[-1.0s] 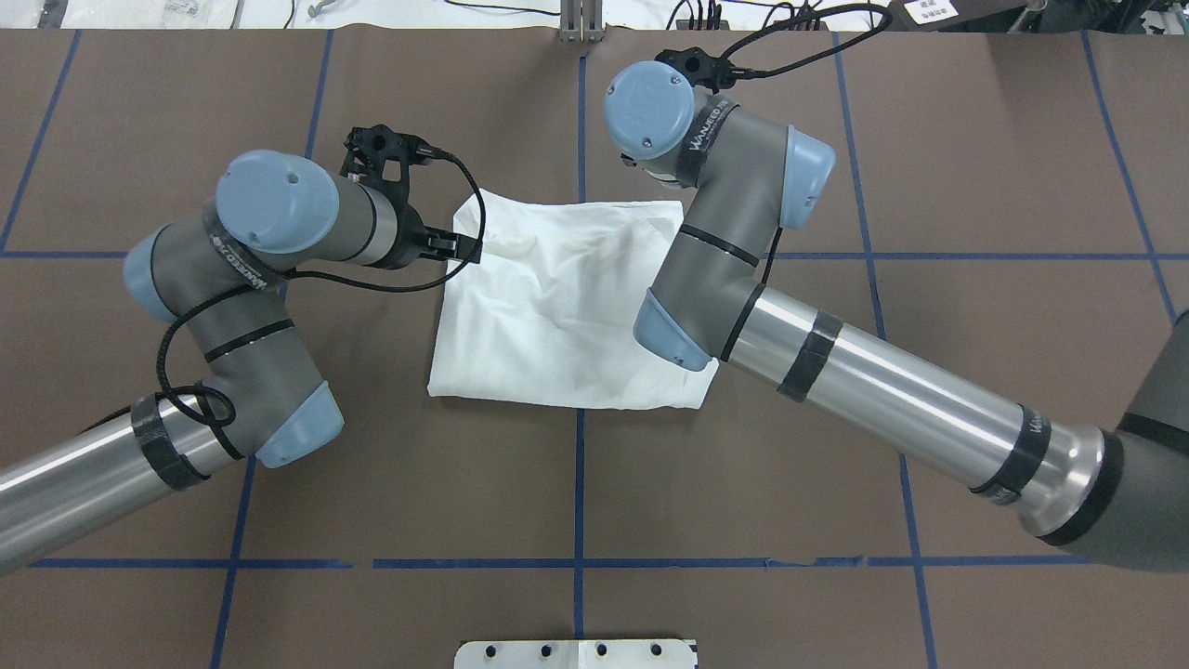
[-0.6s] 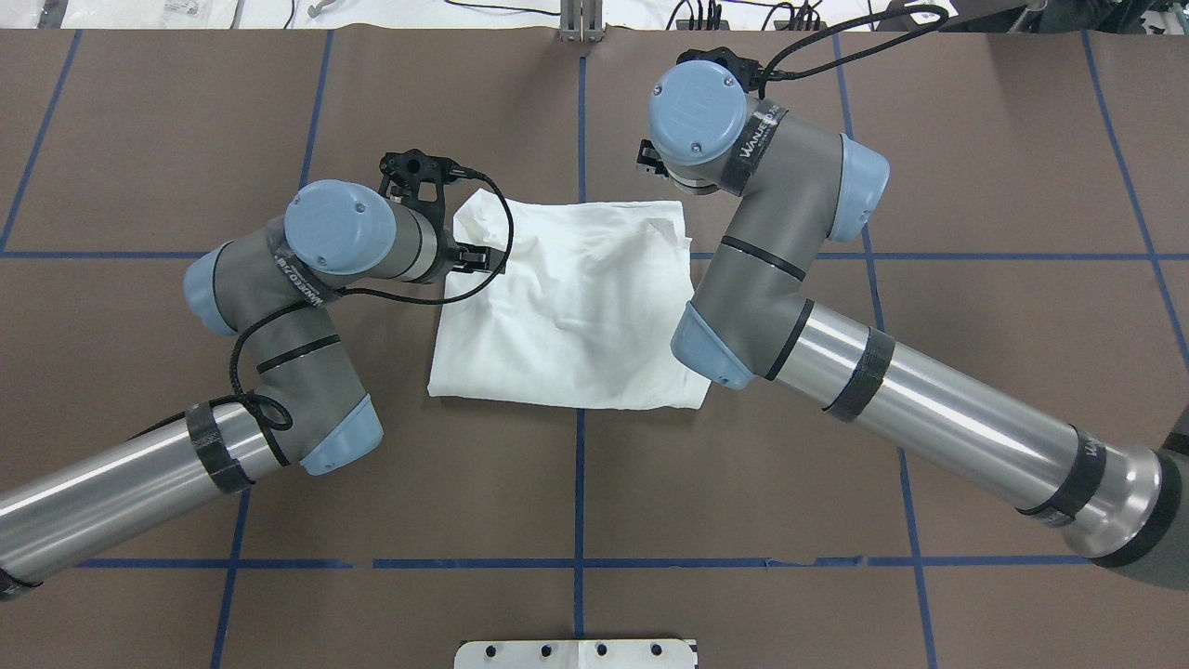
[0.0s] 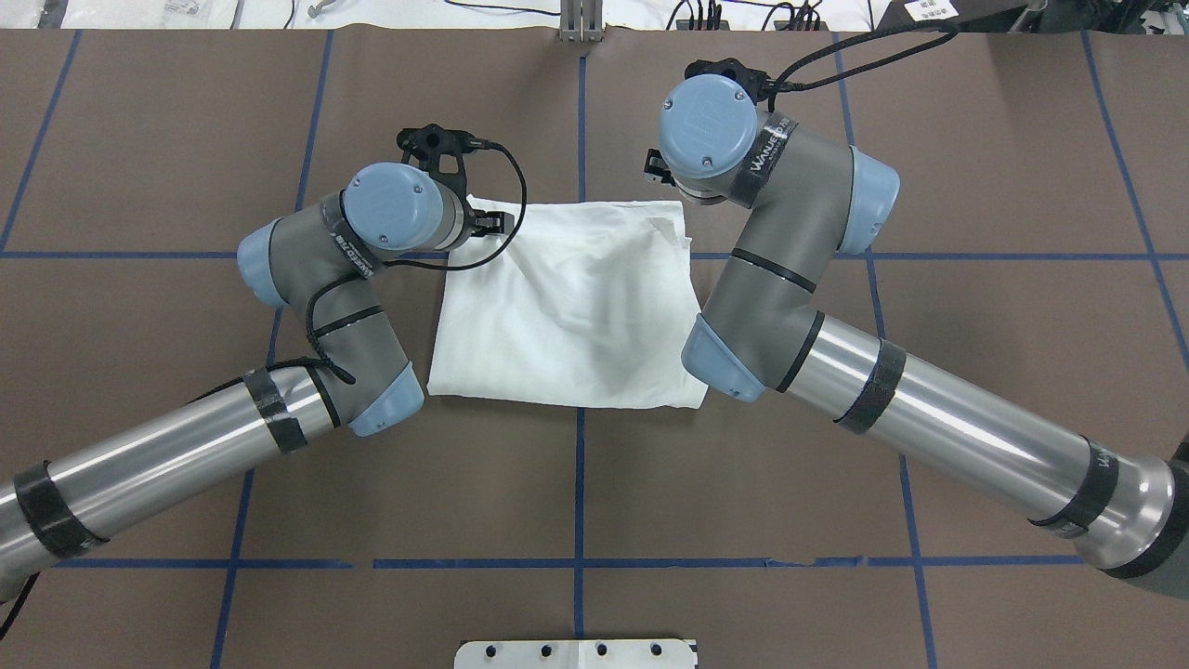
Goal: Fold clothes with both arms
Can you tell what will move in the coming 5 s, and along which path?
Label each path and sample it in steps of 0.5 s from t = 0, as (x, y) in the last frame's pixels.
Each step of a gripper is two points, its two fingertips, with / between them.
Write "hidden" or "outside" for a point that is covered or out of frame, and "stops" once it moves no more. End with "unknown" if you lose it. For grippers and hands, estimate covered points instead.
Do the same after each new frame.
robot's left gripper: (431, 222)/(493, 226) (355, 136)/(419, 138) (332, 126)/(398, 137) (200, 146)/(274, 177) outside outside outside outside outside stops
robot's right gripper: (675, 183)/(742, 196) (677, 190)/(743, 203) (682, 199)/(751, 209) (847, 194)/(922, 193) (1172, 228)/outside outside stops

